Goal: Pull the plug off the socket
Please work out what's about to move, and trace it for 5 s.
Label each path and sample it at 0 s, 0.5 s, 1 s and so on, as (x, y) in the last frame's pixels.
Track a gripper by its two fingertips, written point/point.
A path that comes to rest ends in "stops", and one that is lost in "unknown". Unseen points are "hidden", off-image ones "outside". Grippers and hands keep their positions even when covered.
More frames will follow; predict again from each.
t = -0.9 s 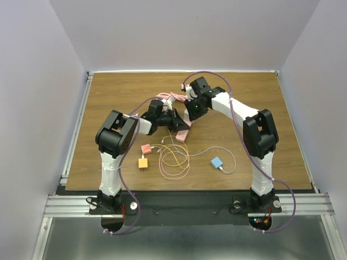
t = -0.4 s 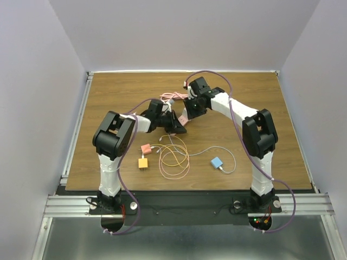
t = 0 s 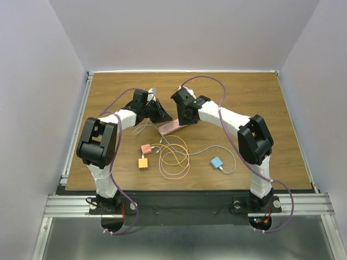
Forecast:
white plug adapter: hidden hidden hidden hidden (190, 124) (190, 119) (192, 108) (218, 129) (228, 146) (230, 150) (233, 151)
robot's left gripper: (172, 119)/(172, 119) (177, 121)/(177, 121) (183, 126)/(183, 126) (184, 125)/(184, 125) (182, 127)/(182, 127) (183, 127)/(183, 127) (183, 128)/(183, 128) (180, 130)/(180, 130) (180, 102)/(180, 102) (170, 109)/(170, 109) (163, 111)/(163, 111)
robot's right gripper: (184, 122)/(191, 121) (188, 124)/(195, 124) (188, 126)/(194, 126) (185, 127)/(201, 125) (185, 121)/(194, 119) (187, 123)/(193, 121) (190, 105)/(196, 104) (222, 126)/(229, 127) (224, 141)/(231, 142) (217, 126)/(235, 130) (225, 113)/(241, 117)

